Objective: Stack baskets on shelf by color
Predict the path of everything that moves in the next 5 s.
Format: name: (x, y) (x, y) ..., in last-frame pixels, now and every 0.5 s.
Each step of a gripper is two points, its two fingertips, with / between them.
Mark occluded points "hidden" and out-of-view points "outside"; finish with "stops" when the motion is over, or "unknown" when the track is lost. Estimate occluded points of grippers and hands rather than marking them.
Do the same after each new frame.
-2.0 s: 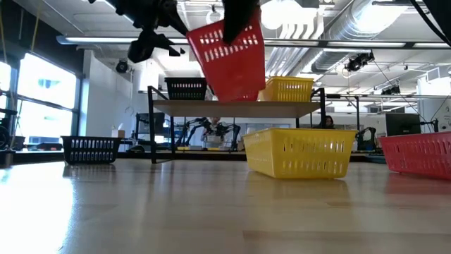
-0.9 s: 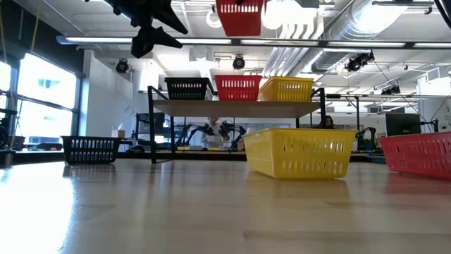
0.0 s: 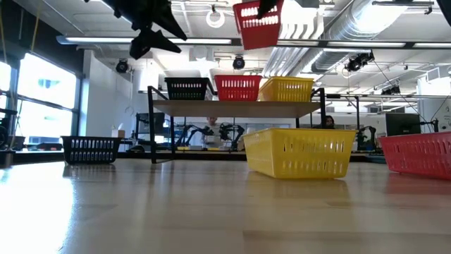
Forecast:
red plastic basket: (259, 24) (266, 22) (258, 23) (245, 43) (238, 59) (238, 67) (240, 72) (240, 77) (240, 87) stops
left gripper: (187, 40)/(181, 52) (187, 43)/(181, 54) (187, 44)/(181, 54) (186, 44)/(181, 55) (186, 45)/(180, 56) (185, 46)/(179, 56) (185, 47)/(179, 56) (185, 47)/(179, 56) (179, 49)/(174, 59) (152, 64)/(147, 71) (125, 78)/(120, 84)
right gripper: (259, 17)/(257, 19) (265, 15)/(264, 17) (255, 15)/(253, 17) (241, 36)/(240, 39) (235, 56)/(233, 59) (236, 65)/(234, 67) (238, 72)/(237, 74) (239, 72)/(238, 74) (236, 64)/(238, 70) (241, 47)/(244, 55) (247, 29)/(251, 39)

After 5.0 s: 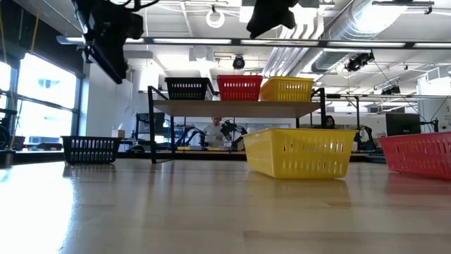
black plastic basket: (91, 150) (91, 150) (91, 150) (92, 147) (96, 136) (104, 107) (128, 51) (159, 18) (185, 33) (189, 59) (189, 71)
left gripper: (125, 78)/(120, 84) (95, 104)/(89, 107) (85, 131)/(81, 132) (80, 144)/(77, 146) (83, 135)/(80, 137) (95, 107)/(92, 109) (126, 49)/(123, 51) (154, 22)/(152, 23) (174, 36)/(172, 37) (175, 60)/(173, 62) (175, 70)/(173, 72)
right gripper: (247, 29)/(251, 39) (252, 14)/(256, 26) (252, 10)/(257, 23) (252, 10)/(257, 23) (252, 11)/(257, 23) (252, 12)/(257, 24) (251, 16)/(257, 27) (251, 29)/(259, 37) (257, 43)/(266, 49) stops

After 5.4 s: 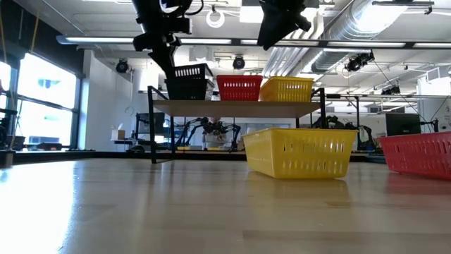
yellow plastic basket: (299, 152) (299, 152) (299, 152) (299, 152) (299, 152) (299, 152) (299, 152) (299, 152) (300, 152) (302, 128) (302, 69)
left gripper: (175, 78)/(173, 80) (176, 77)/(173, 80) (179, 62)/(175, 65) (175, 41)/(172, 44) (164, 38)/(161, 41) (151, 38)/(148, 41) (143, 37)/(140, 40) stops
right gripper: (257, 44)/(266, 50) (257, 44)/(266, 50) (257, 44)/(266, 50) (257, 38)/(265, 46) (289, 29)/(293, 37) (308, 19)/(312, 32) (300, 40)/(305, 56) (301, 103)/(308, 112) (314, 138)/(321, 145) (323, 118)/(326, 121) (318, 46)/(320, 49)

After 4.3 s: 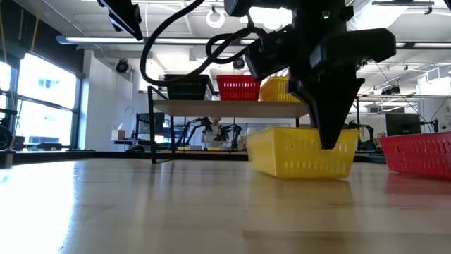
yellow plastic basket: (302, 152) (302, 93) (302, 34) (297, 42) (293, 51) (289, 60) (288, 70) (289, 72) (290, 77) (288, 84) (288, 87)
left gripper: (143, 37)/(140, 41) (143, 37)/(140, 41) (143, 37)/(140, 41) (148, 40)/(144, 44) (153, 43)/(148, 47) (157, 46)/(151, 50) stops
right gripper: (325, 147)/(328, 150) (320, 75)/(322, 78) (315, 3)/(317, 6) (309, 21)/(311, 23) (303, 39)/(305, 41) (299, 55)/(300, 57) (299, 65)/(301, 67) (299, 68)/(301, 70) (301, 69)/(303, 71) (298, 62)/(302, 65) (304, 53)/(307, 56)

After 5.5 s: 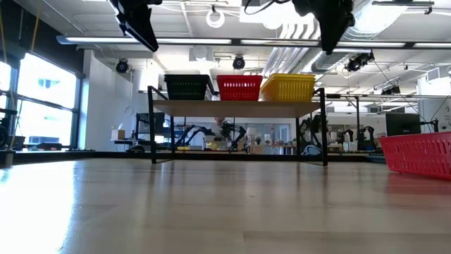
red plastic basket: (430, 155) (430, 155) (430, 155) (430, 155) (429, 155) (417, 149) (366, 121) (314, 94) (254, 91) (223, 85) (211, 78)
left gripper: (159, 48)/(154, 52) (159, 47)/(155, 52) (159, 47)/(155, 52) (159, 47)/(155, 52) (159, 47)/(155, 52) (159, 47)/(156, 51) (163, 45)/(160, 49) (167, 44)/(163, 47) (170, 30)/(166, 34) (173, 31)/(169, 35) (176, 42)/(172, 45)
right gripper: (323, 50)/(329, 55) (373, 67)/(384, 71) (419, 80)/(428, 83) (450, 88)/(450, 92) outside outside outside (350, 82)/(354, 84) (289, 83)/(293, 85) (257, 81)/(260, 83) (244, 75)/(247, 78)

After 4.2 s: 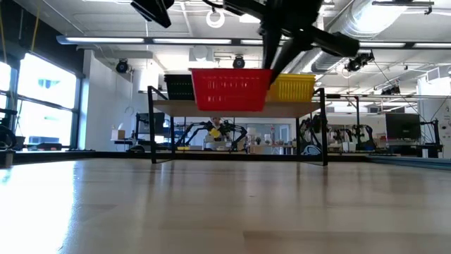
red plastic basket: (230, 90) (218, 82) (206, 74) (197, 69) (199, 71) (201, 71) (207, 60) (219, 36) (224, 27) (233, 44) (238, 59)
left gripper: (171, 24)/(166, 28) (175, 35)/(170, 39) (178, 46)/(174, 49) (181, 55)/(177, 58) (181, 56)/(178, 59) (179, 53)/(177, 55) (187, 41)/(184, 44) (206, 21)/(204, 24) (218, 18)/(216, 20) (228, 36)/(225, 38) (232, 50)/(230, 53)
right gripper: (265, 84)/(268, 86) (252, 79)/(255, 81) (238, 73)/(241, 76) (228, 68)/(231, 71) (228, 64)/(232, 72) (237, 50)/(249, 60) (253, 33)/(269, 44) (278, 12)/(291, 23) (288, 6)/(300, 12) (295, 15)/(306, 20) (295, 25)/(305, 29)

